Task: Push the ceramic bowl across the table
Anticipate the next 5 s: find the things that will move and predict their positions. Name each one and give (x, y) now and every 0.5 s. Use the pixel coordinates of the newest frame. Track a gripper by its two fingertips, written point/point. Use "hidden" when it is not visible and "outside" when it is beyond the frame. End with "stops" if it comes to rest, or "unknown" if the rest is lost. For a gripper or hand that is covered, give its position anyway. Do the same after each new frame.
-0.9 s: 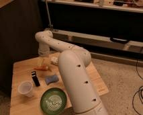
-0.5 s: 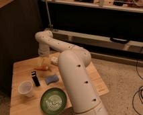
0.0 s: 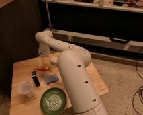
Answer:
robot's right gripper: (39, 66)/(45, 58) (39, 66)/(46, 58) (39, 67)/(46, 58) (44, 74)/(50, 63) (43, 84)/(47, 75) (51, 83)/(52, 82) (53, 82)/(54, 81) (52, 87)/(52, 86) (53, 93)/(53, 93) (56, 93)/(57, 92) (56, 92)/(57, 91)

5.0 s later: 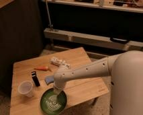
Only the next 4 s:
green ceramic bowl: (54, 101) (55, 98) (60, 92) (64, 86) (68, 80) (71, 78) (72, 75) (73, 73) (74, 71)
robot's right gripper: (56, 92)/(57, 91) (57, 90)/(58, 89) (64, 85)/(64, 84) (68, 81)/(69, 80) (71, 75)/(72, 74) (70, 72)/(70, 71) (71, 69)/(71, 69) (73, 66)/(74, 65) (76, 64)/(76, 64)

